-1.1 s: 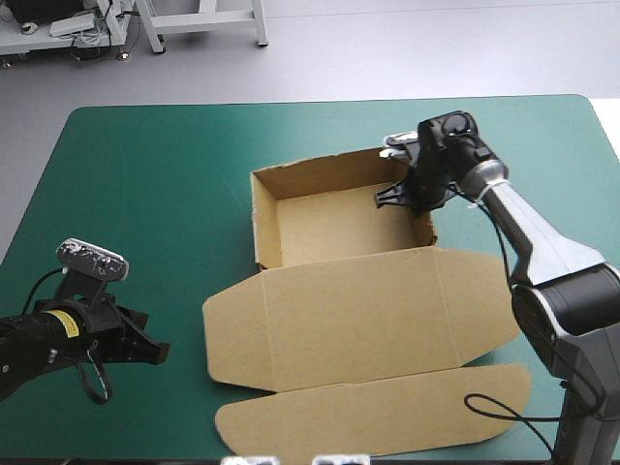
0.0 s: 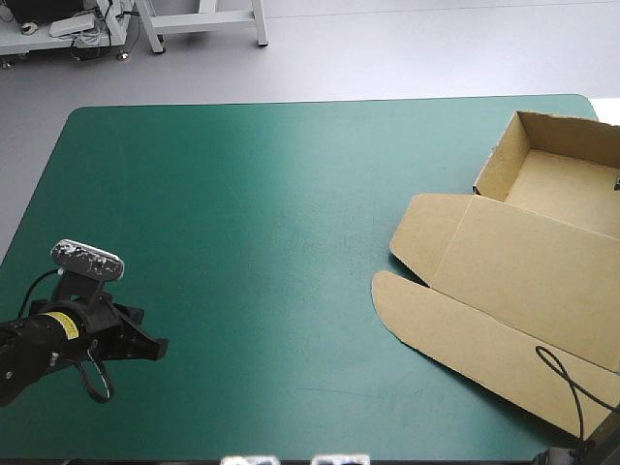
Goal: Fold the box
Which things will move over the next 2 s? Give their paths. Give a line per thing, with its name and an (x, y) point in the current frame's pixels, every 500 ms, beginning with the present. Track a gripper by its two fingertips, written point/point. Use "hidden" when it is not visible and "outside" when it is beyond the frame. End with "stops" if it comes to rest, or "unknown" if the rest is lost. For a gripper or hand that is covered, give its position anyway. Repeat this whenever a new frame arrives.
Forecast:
left gripper: (166, 349)/(143, 316) (166, 349)/(143, 316) (167, 344)/(145, 311) (161, 390)/(141, 345) (155, 435)/(137, 377)

